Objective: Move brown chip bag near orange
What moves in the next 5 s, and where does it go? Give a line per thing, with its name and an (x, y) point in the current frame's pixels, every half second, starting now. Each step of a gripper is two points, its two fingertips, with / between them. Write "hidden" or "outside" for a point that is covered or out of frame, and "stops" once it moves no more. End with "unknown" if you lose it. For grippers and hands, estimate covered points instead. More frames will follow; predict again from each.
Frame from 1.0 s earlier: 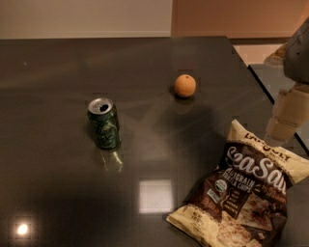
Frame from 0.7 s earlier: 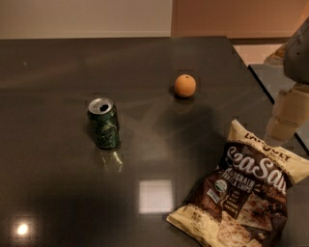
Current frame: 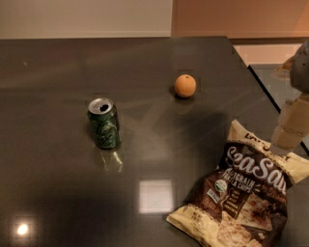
brown chip bag: (244, 198) (244, 198) (244, 198) (245, 200) (245, 202) (243, 197) (233, 177) (220, 145) (214, 120) (221, 111) (226, 106)
robot gripper: (274, 75)/(276, 152) (278, 95)/(281, 172) (275, 119)/(282, 197) (267, 135)/(271, 195) (258, 151)/(259, 192) (254, 150)/(254, 170) (247, 129)/(246, 140) (235, 102)/(235, 110) (227, 81)/(227, 88) (231, 74)/(230, 81) (234, 70)/(233, 77)

